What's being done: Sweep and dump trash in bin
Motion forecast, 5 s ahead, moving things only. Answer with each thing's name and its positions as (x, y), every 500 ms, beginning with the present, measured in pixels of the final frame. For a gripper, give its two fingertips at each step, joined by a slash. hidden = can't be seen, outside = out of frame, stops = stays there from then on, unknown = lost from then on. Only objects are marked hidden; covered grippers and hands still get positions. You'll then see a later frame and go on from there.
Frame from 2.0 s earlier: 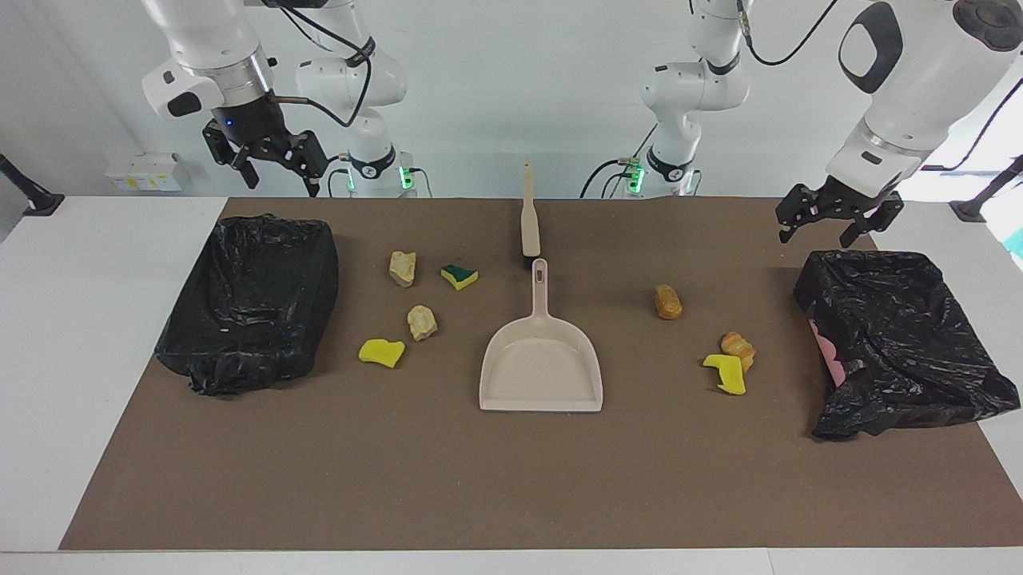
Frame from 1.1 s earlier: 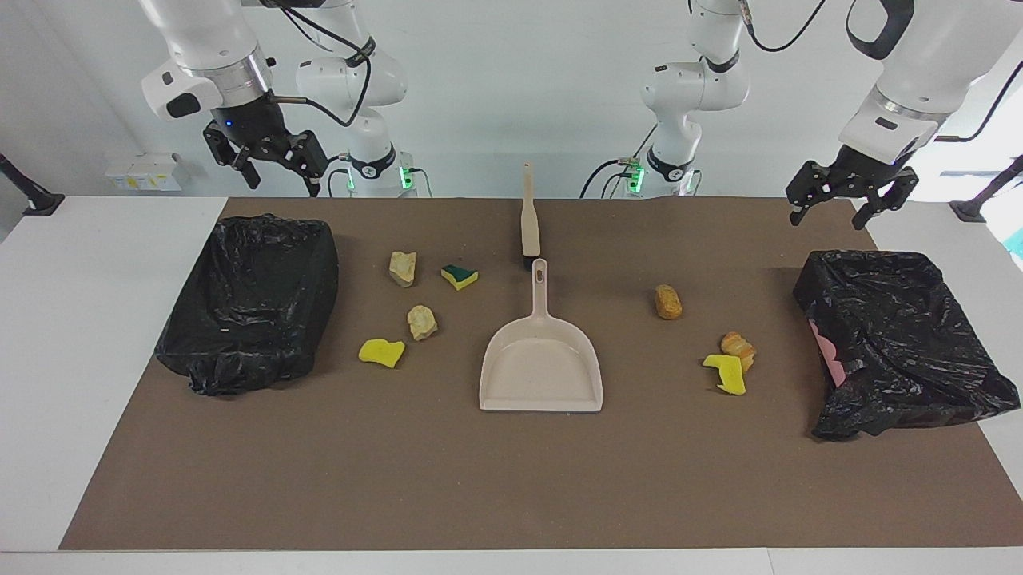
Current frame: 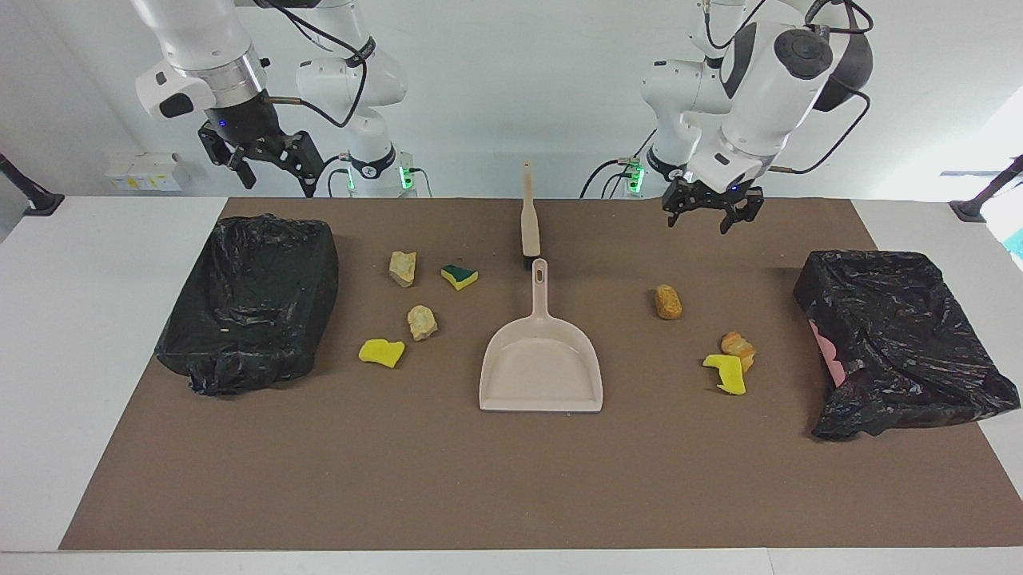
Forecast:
beige hand brush: (529, 224) (529, 224) (529, 224) (529, 224) (529, 224) (529, 224) (529, 227) (578, 250) (599, 261) (731, 308) (775, 335)
robot's left gripper: (673, 225)/(721, 230) (596, 219)/(640, 222) (530, 207)/(569, 209) (510, 196)/(546, 197) (501, 201)/(535, 203) (501, 195)/(535, 196) (518, 199)/(528, 198) (567, 217)/(577, 216) (643, 252)/(654, 248) (715, 274)/(727, 272) (770, 301)/(783, 302)
robot's right gripper: (254, 185)/(309, 193) (258, 189)/(314, 196) (288, 212)/(344, 217) (299, 211)/(354, 217) (304, 209)/(359, 216) (316, 208)/(369, 216) (362, 232)/(413, 238) (438, 277)/(485, 285) (498, 291)/(543, 294) (525, 297)/(567, 298) (529, 301)/(554, 302)

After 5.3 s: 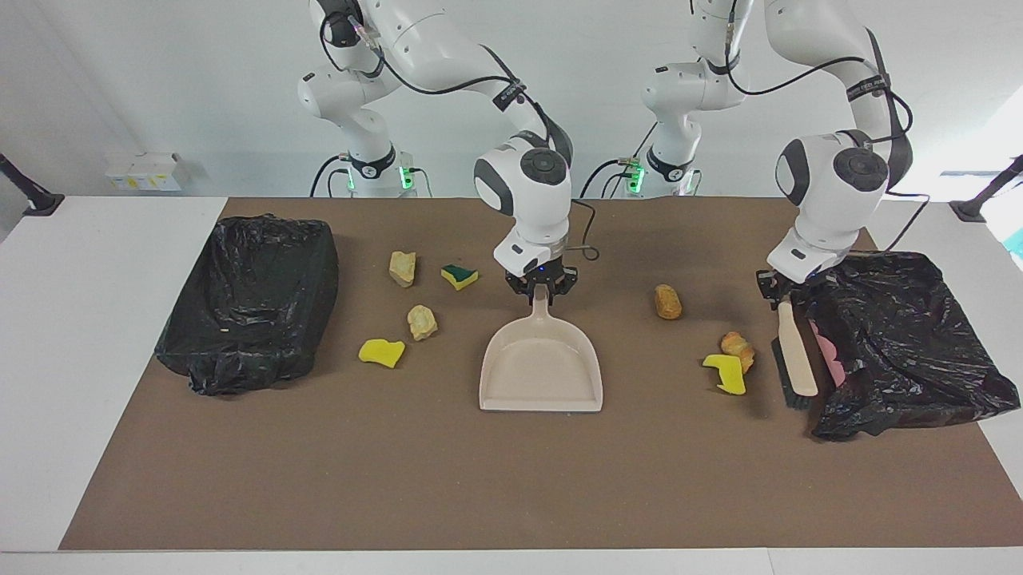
beige dustpan: (540, 361) (544, 360) (549, 338) (537, 326) (527, 321) (524, 321) stops
beige hand brush: (793, 348) (783, 355) (716, 334) (722, 323) (731, 316) (716, 311) (677, 309) (640, 309) (602, 305) (608, 294) (667, 283)
small croissant: (739, 350) (739, 350) (689, 329) (678, 324) (676, 324) (676, 324) (648, 322) (619, 320) (585, 321) (569, 322) (579, 323)
yellow L-shaped sponge scrap: (727, 372) (727, 372) (679, 350) (668, 344) (667, 343) (667, 343) (643, 347) (617, 350) (576, 350) (546, 347) (544, 348)
robot's left gripper: (779, 315)/(792, 317) (752, 310)/(765, 313) (715, 290)/(727, 294) (709, 283)/(721, 286) (722, 276)/(734, 276) (693, 274)/(705, 272) (653, 273)/(663, 271) (607, 276)/(618, 275) (554, 264)/(565, 264) (579, 258)/(590, 256) (638, 254)/(647, 248)
robot's right gripper: (532, 304)/(546, 304) (514, 295)/(528, 292) (498, 291)/(509, 283) (473, 306)/(479, 294) (464, 317)/(466, 304) stops

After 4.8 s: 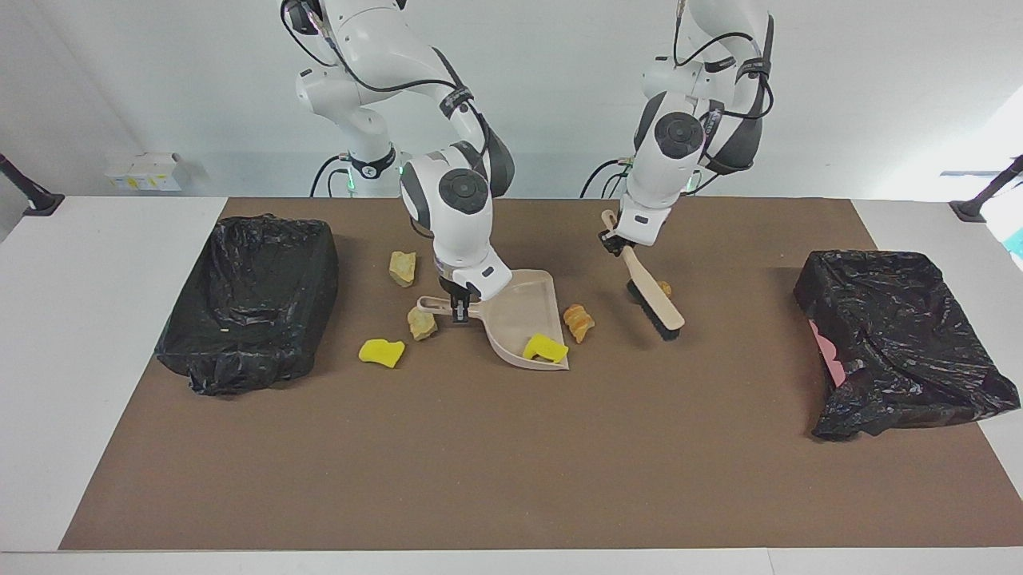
beige dustpan: (518, 319) (516, 319) (516, 319) (515, 319) (511, 322) (510, 323) (510, 323) (492, 325) (401, 305) (308, 263) (235, 246)
beige hand brush: (649, 289) (688, 275) (666, 279) (633, 296) (572, 301) (549, 299) (573, 302) (587, 294) (556, 257) stops
brown bread roll: (652, 292) (652, 292) (641, 295) (609, 306) (552, 313) (531, 313) (529, 313) (513, 315) (425, 297) (335, 255) (262, 241)
small croissant: (579, 323) (579, 323) (579, 323) (579, 323) (527, 325) (507, 326) (504, 326) (488, 328) (397, 310) (303, 266) (230, 251)
yellow L-shaped sponge scrap: (545, 348) (543, 348) (543, 348) (540, 350) (534, 351) (527, 350) (525, 350) (508, 354) (412, 337) (313, 295) (238, 276)
robot's left gripper: (616, 255)/(626, 251) (652, 247)/(661, 241) (632, 252)/(641, 248) (598, 268)/(608, 264) (548, 269)/(559, 268) (530, 268)/(540, 267) (561, 269)/(571, 267) (563, 250)/(574, 248) (536, 227)/(546, 225) (530, 230)/(553, 225) (560, 259)/(597, 251)
robot's right gripper: (459, 321)/(459, 308) (458, 321)/(458, 308) (457, 321)/(457, 308) (455, 322)/(455, 309) (451, 324)/(452, 311) (451, 324)/(451, 311) (450, 324)/(450, 311) (417, 326)/(418, 313) (334, 303)/(337, 289) (238, 256)/(244, 242) (156, 233)/(163, 221)

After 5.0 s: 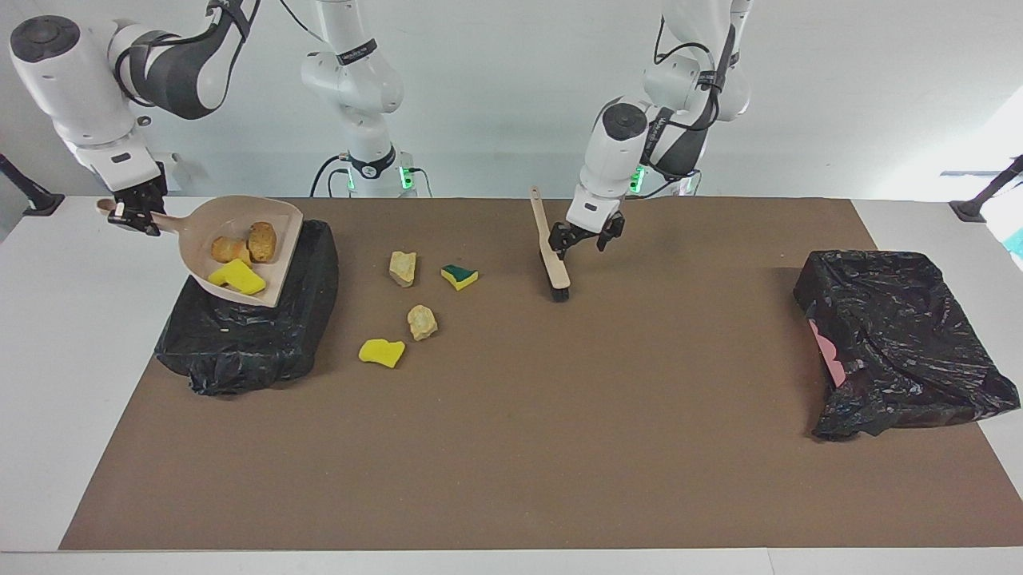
beige dustpan: (235, 246) (214, 240) (212, 237) (213, 232) (205, 222) (192, 207) (202, 205) (205, 201) (205, 204) (224, 231) (281, 276)
brown bread roll: (262, 241) (246, 238) (258, 241) (293, 249) (294, 249) (294, 249) (294, 249) (294, 249) (294, 249) (294, 249) hidden
small croissant: (230, 251) (218, 244) (229, 246) (263, 254) (267, 260) (269, 260) (269, 260) (269, 260) (269, 260) (269, 260) hidden
yellow L-shaped sponge scrap: (238, 276) (226, 268) (227, 266) (235, 258) (227, 247) (220, 235) (238, 243) (238, 270) (231, 282) stops
robot's left gripper: (559, 259)/(596, 250) (637, 286)/(678, 280) (726, 278)/(774, 276) (770, 257)/(822, 258) (784, 252)/(839, 253) (776, 246)/(831, 248) (778, 231)/(834, 234) (787, 229)/(842, 231) stops
robot's right gripper: (157, 234)/(164, 221) (137, 220)/(142, 208) (141, 209)/(147, 197) (148, 198)/(154, 186) (140, 177)/(147, 165) (123, 154)/(132, 142) (149, 157)/(156, 145) (165, 156)/(171, 144) (127, 132)/(135, 119) (147, 172)/(157, 160) (230, 227)/(244, 218)

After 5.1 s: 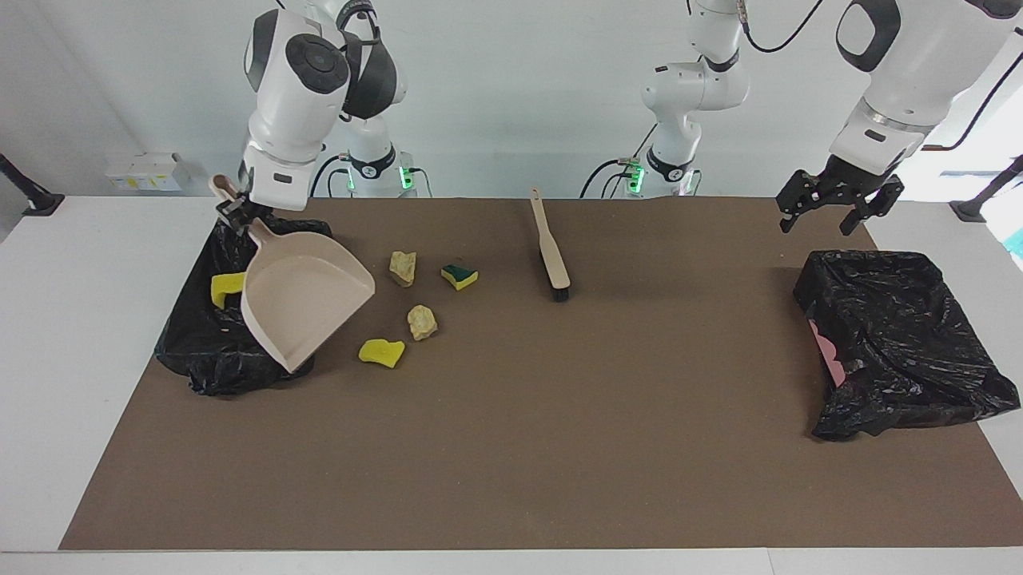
beige dustpan: (301, 291) (395, 346) (486, 375) (553, 384) (581, 389) stops
robot's left gripper: (787, 229)/(843, 230) (787, 229)/(843, 230) (787, 229)/(843, 230) (787, 229)/(843, 230) (787, 229)/(843, 230) (786, 229)/(841, 230) (762, 229)/(818, 233) (695, 259)/(748, 262) (626, 287)/(676, 287) (567, 313)/(613, 310) (541, 323)/(584, 319)
robot's right gripper: (260, 240)/(275, 232) (395, 280)/(413, 278) (474, 303)/(491, 303) (549, 313)/(564, 312) (561, 325)/(576, 323) (551, 324)/(567, 321) (532, 292)/(575, 284) (535, 204)/(575, 195) (525, 207)/(557, 198) (533, 216)/(545, 213) (527, 207)/(538, 206)

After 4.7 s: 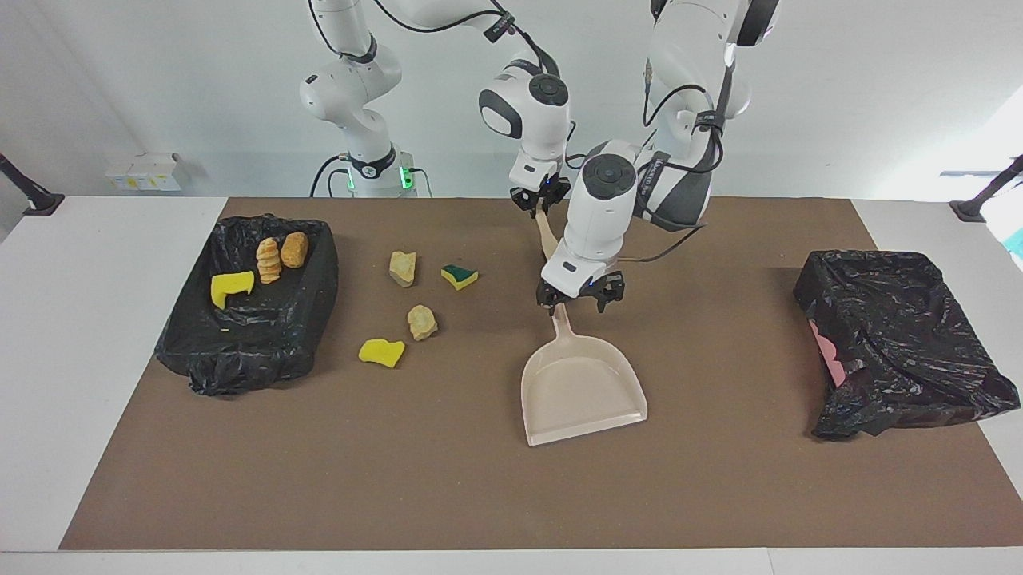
beige dustpan: (580, 383) (580, 383) (584, 381) (600, 368) (615, 343) (595, 308) (583, 289) (563, 290) (559, 292) (569, 308) (575, 315)
beige hand brush: (551, 254) (527, 237) (480, 221) (396, 211) (387, 222) (415, 251) (432, 266) (479, 265) (503, 257) (488, 278) (461, 295)
angular pale yellow chunk: (403, 268) (403, 268) (403, 268) (403, 268) (407, 271) (427, 284) (440, 292) (498, 294) (523, 290) (537, 300) (543, 307)
green and yellow sponge: (459, 276) (459, 276) (459, 276) (459, 276) (459, 276) (459, 276) (461, 277) (501, 274) (525, 266) (539, 276) (544, 282)
robot's left gripper: (554, 314)/(599, 311) (546, 327)/(580, 323) (561, 330)/(576, 328) (598, 308)/(614, 310) (656, 285)/(671, 294) (661, 272)/(668, 285) (620, 263)/(623, 274) (606, 266)/(610, 277) (604, 273)/(608, 284) (613, 280)/(618, 291) (620, 287)/(626, 297)
robot's right gripper: (534, 216)/(544, 214) (511, 190)/(521, 190) (450, 160)/(461, 164) (407, 167)/(416, 173) (402, 180)/(412, 185) (427, 208)/(436, 212) (460, 229)/(471, 232) (482, 221)/(492, 222) (509, 208)/(520, 207) (485, 230)/(497, 230) (403, 263)/(415, 264)

